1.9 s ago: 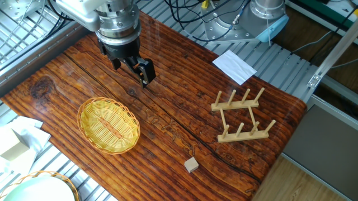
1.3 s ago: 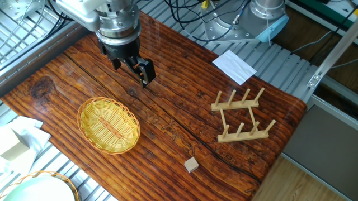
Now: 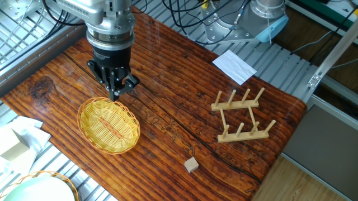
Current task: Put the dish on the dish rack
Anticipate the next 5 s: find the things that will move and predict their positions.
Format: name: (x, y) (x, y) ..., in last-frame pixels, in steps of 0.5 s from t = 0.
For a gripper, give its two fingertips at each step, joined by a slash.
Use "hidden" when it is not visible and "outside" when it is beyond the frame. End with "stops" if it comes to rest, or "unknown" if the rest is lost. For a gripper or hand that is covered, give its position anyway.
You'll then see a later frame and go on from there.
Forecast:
gripper: (114, 97)/(114, 97) (119, 94)/(118, 94) (127, 85)/(126, 85) (127, 83)/(127, 83) (128, 82)/(128, 82) (128, 83)/(126, 84) (130, 88)/(122, 90) (130, 91)/(122, 94) (131, 93)/(121, 97) (129, 97)/(117, 102) (125, 104)/(113, 109)

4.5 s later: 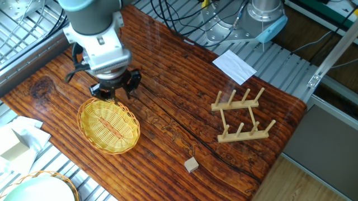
gripper: (130, 96)/(117, 101) (125, 103)/(113, 109) (125, 104)/(113, 110) (125, 104)/(113, 109) (115, 103)/(103, 108) (113, 107)/(101, 111) (117, 109)/(105, 113) (126, 106)/(115, 113) (128, 104)/(118, 113) (127, 100)/(116, 110) (129, 100)/(119, 109)

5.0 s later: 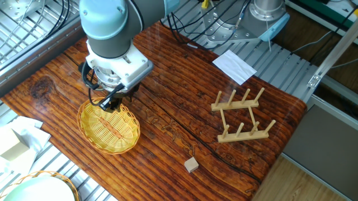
yellow woven basket dish: (109, 126) (109, 126) (106, 128) (105, 125) (103, 123) (102, 121) (124, 116) (147, 118) (164, 115) (179, 107) (191, 101)
gripper: (129, 100)/(119, 109) (130, 101)/(119, 110) (128, 106)/(120, 113) (107, 113)/(107, 113) (99, 106)/(99, 107) (115, 101)/(115, 101) (133, 98)/(133, 98) (157, 101)/(157, 101) (173, 100)/(173, 100) (186, 95)/(185, 95) (199, 82)/(199, 82)

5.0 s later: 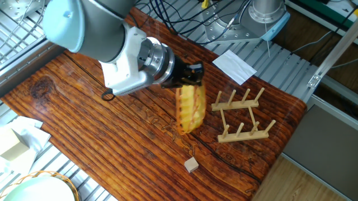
yellow woven basket dish: (191, 101) (203, 97) (219, 94) (205, 90) (200, 94) (194, 97) (190, 99) (186, 102) (179, 99) (183, 97) (194, 100)
gripper: (200, 81)/(200, 81) (214, 76)/(213, 76) (231, 72)/(231, 72) (216, 71)/(215, 72) (206, 71)/(205, 71) (203, 72)/(203, 73) (202, 80)/(201, 80) (199, 85)/(198, 85) (192, 81)/(192, 81) (189, 77)/(189, 77) (200, 76)/(199, 76)

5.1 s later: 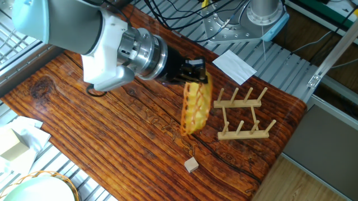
yellow woven basket dish: (197, 100) (209, 107) (220, 112) (224, 112) (225, 106) (229, 101) (236, 99) (244, 98) (248, 99) (253, 99) (251, 102)
gripper: (206, 77)/(206, 77) (221, 82)/(221, 82) (233, 87)/(233, 87) (237, 88)/(237, 88) (238, 81)/(237, 81) (242, 74)/(241, 74) (247, 73)/(247, 73) (254, 72)/(254, 72) (260, 70)/(260, 70) stops

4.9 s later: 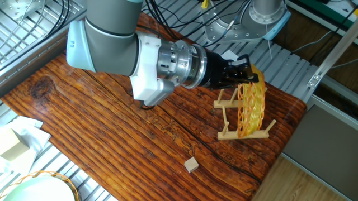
yellow woven basket dish: (251, 102) (249, 103) (246, 104) (245, 105) (244, 106) (243, 106) (243, 106) (241, 105) stops
gripper: (261, 72)/(261, 72) (260, 73)/(259, 73) (257, 74)/(257, 74) (255, 75)/(255, 75) (254, 75)/(254, 75) (254, 75)/(253, 75) (253, 74)/(253, 75) (250, 74)/(250, 75) (247, 75)/(247, 75) (245, 77)/(245, 77) (243, 77)/(243, 77)

